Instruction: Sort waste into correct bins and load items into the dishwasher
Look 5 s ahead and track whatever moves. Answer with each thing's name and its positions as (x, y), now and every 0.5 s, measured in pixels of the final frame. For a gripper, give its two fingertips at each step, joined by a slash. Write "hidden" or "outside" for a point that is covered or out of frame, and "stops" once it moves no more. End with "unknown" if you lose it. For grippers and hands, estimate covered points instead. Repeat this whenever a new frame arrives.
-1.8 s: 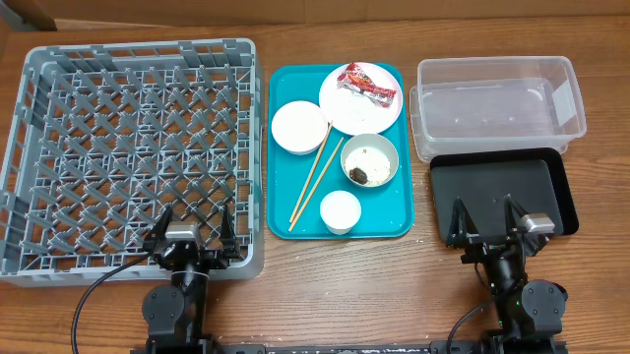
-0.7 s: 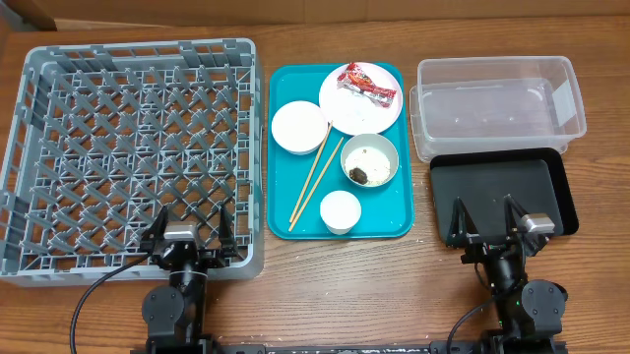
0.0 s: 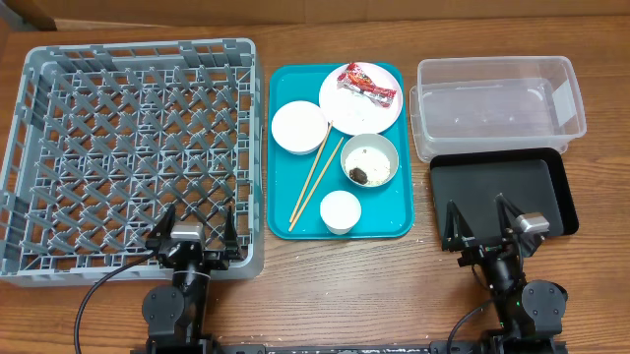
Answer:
red snack wrapper: (366, 86) (366, 86) (366, 86) (366, 86) (366, 86) hidden hidden hidden (481, 62) (495, 108) (500, 126)
crumpled white napkin: (356, 104) (356, 104) (356, 104) (356, 104) (356, 104) (356, 104) (356, 104) hidden (465, 36) (455, 91) (451, 113)
robot's left gripper: (176, 207)/(229, 208) (164, 190)/(224, 196) (163, 131)/(223, 138) (169, 100)/(225, 102) (179, 110)/(231, 109) stops
robot's right gripper: (450, 202)/(497, 196) (457, 195)/(509, 180) (445, 121)/(497, 108) (385, 55)/(434, 37) (352, 63)/(395, 43) (344, 102)/(380, 78) (358, 111)/(377, 98) (369, 85)/(369, 85) (484, 53)/(484, 53) (468, 97)/(492, 111) (443, 69)/(472, 85)

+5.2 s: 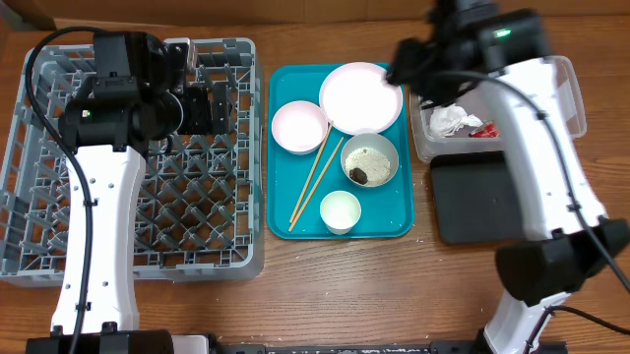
grey bowl: (369, 160) (369, 160) (369, 160) (369, 160) (377, 162) (407, 165) (448, 168) (462, 181) (472, 178) (485, 176) (487, 169)
white rice: (368, 165) (368, 165) (368, 165) (368, 165) (377, 166) (408, 169) (449, 173) (467, 189) (478, 195) (493, 208) (488, 207)
brown food scrap: (358, 175) (358, 175) (358, 175) (358, 175) (372, 176) (403, 178) (440, 180) (459, 193) hidden (507, 211) (518, 216)
robot's right gripper: (383, 82)/(412, 93) (333, 111)/(361, 119) (334, 120)/(357, 125) (341, 149)/(355, 151) (353, 156)/(353, 156) (363, 145)/(364, 145) (417, 145)/(417, 145) (446, 170)/(446, 170) (471, 165)/(471, 165) (492, 168)/(492, 168) (497, 160)/(497, 160)

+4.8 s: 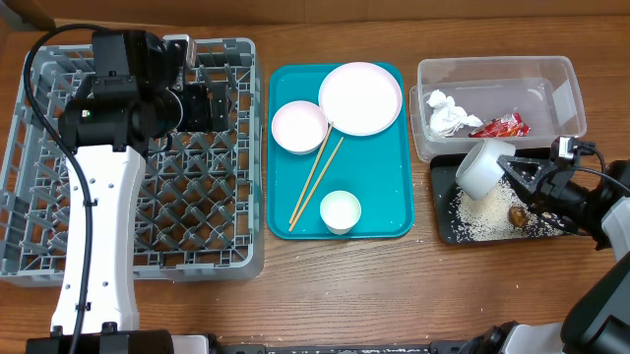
grey bowl: (484, 168) (490, 169) (486, 167) (431, 156) (388, 155) (381, 162) (382, 159) (382, 158) (382, 158) (382, 158) hidden
robot's left gripper: (179, 103)/(231, 102) (179, 103)/(231, 102) (179, 103)/(231, 102) (179, 103)/(231, 102) (179, 103)/(231, 102) (179, 103)/(231, 102) (179, 103)/(231, 102) (179, 103)/(231, 102) (181, 99)/(232, 97) (260, 130)/(296, 132) (252, 146)/(295, 143)
robot's right gripper: (497, 161)/(497, 161) (507, 158)/(507, 158) (500, 157)/(500, 157) (429, 138)/(429, 138) (364, 155)/(364, 155) (355, 166)/(375, 164) (324, 100)/(348, 101) (294, 138)/(315, 143) (340, 127)/(362, 133) (397, 108)/(422, 118) (352, 188)/(375, 191)

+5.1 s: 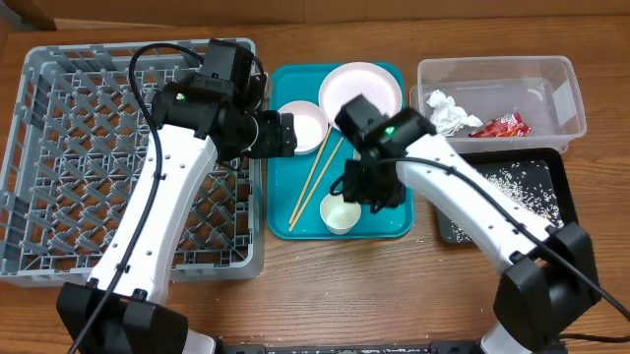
white cup: (341, 211) (335, 153) (316, 116) (286, 115) (274, 120) (272, 120) (269, 115) (262, 115) (248, 118) (222, 166) (214, 217)
robot's left gripper: (252, 146)/(294, 143) (244, 143)/(278, 137) (257, 124)/(269, 119) (263, 117)/(261, 118) (266, 120)/(263, 120) (266, 121)/(264, 121) (266, 122)/(264, 121) (267, 122)/(265, 121) (234, 123)/(239, 120) (193, 170)/(222, 162) (191, 222)/(220, 211)
robot's right gripper: (353, 199)/(375, 202) (362, 203)/(363, 203) (335, 107)/(336, 107) (307, 116)/(308, 116) (298, 119)/(298, 119) (292, 117)/(292, 117) (289, 113)/(289, 113) (281, 119)/(286, 119) (298, 124)/(323, 130) (341, 123)/(371, 135) (345, 128)/(378, 139)

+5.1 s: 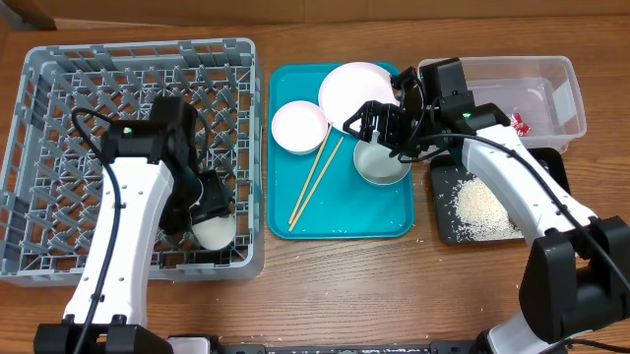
white cup: (214, 227) (223, 237) (228, 243) stops
small pink bowl: (299, 127) (299, 127) (299, 127) (299, 127) (299, 127) (300, 129) (303, 130) (291, 119) (214, 66) (183, 55) (195, 62)
robot's left gripper: (194, 228)/(223, 217) (198, 238)/(232, 225) (192, 192)/(243, 178) (245, 92)/(291, 100) (284, 90)/(313, 110) (288, 103)/(302, 114) (294, 114)/(294, 114) (278, 108)/(278, 108) (176, 46)/(176, 46) (174, 67)/(174, 67) (193, 67)/(193, 67)
robot's right gripper: (346, 128)/(378, 139) (346, 128)/(378, 139) (346, 131)/(378, 142) (348, 142)/(382, 154) (354, 148)/(389, 160) (355, 147)/(391, 159) (355, 147)/(391, 159) (355, 147)/(391, 159) (360, 145)/(398, 156) stops

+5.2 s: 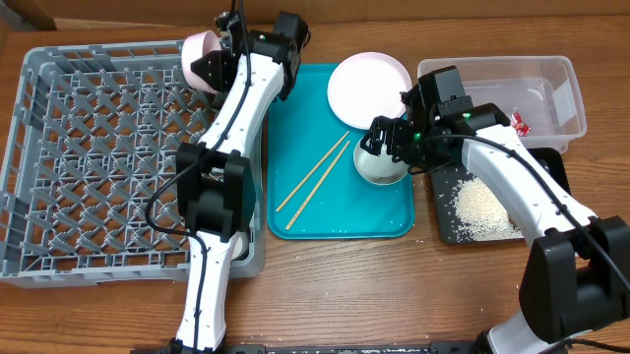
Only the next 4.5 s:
grey bowl: (382, 158) (382, 158) (382, 158) (382, 158) (378, 159) (371, 161) (280, 125) hidden hidden (190, 134)
small pink bowl: (203, 62) (224, 73) (232, 77) stops
robot's left gripper: (194, 70)/(202, 70) (212, 81)/(237, 81) (257, 65)/(305, 70) (319, 111)/(359, 120) (353, 148)/(370, 155) (345, 151)/(345, 151) (232, 107)/(232, 107) (180, 128)/(181, 128) (154, 143)/(155, 143) (175, 134)/(175, 134)
robot's right gripper: (363, 145)/(402, 156) (362, 143)/(401, 154) (363, 127)/(400, 141) (504, 76)/(553, 102) (502, 97)/(550, 127) (494, 97)/(540, 127) (493, 97)/(540, 127) (492, 96)/(538, 127) (479, 98)/(523, 128) (479, 98)/(523, 127)

